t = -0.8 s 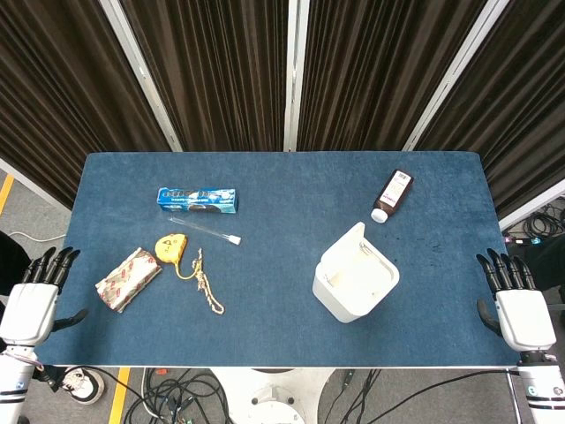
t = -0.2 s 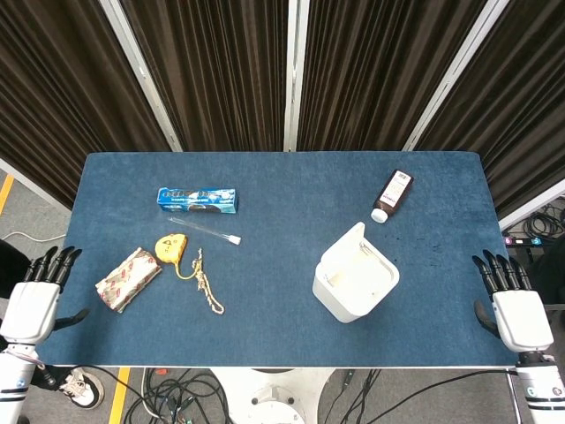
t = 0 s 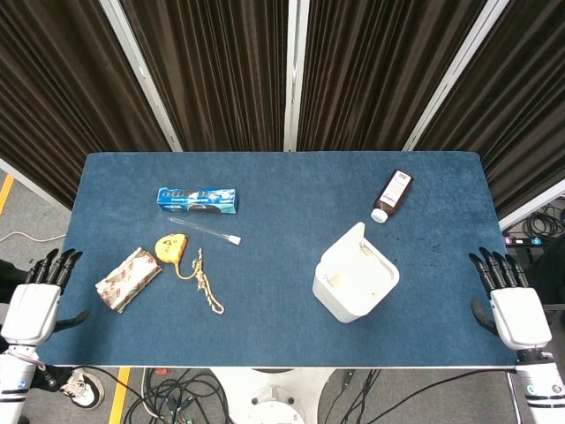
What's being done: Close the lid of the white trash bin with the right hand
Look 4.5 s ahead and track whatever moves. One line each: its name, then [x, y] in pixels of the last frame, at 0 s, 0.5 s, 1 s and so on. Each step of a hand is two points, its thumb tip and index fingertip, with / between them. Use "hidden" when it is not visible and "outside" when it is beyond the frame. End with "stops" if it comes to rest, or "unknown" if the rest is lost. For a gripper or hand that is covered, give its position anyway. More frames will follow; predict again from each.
white trash bin lid: [343, 246] [343, 246] [343, 246] [344, 248] [348, 251] [353, 259] [356, 270] stops
right robot hand: [473, 299]/[470, 254] [421, 280]/[404, 236] [379, 268]/[347, 227] [357, 267]/[319, 230] [356, 272]/[319, 236] [370, 288]/[334, 252] [386, 303]/[350, 268] [391, 307]/[356, 273] [441, 302]/[420, 264] [492, 297]/[483, 254]

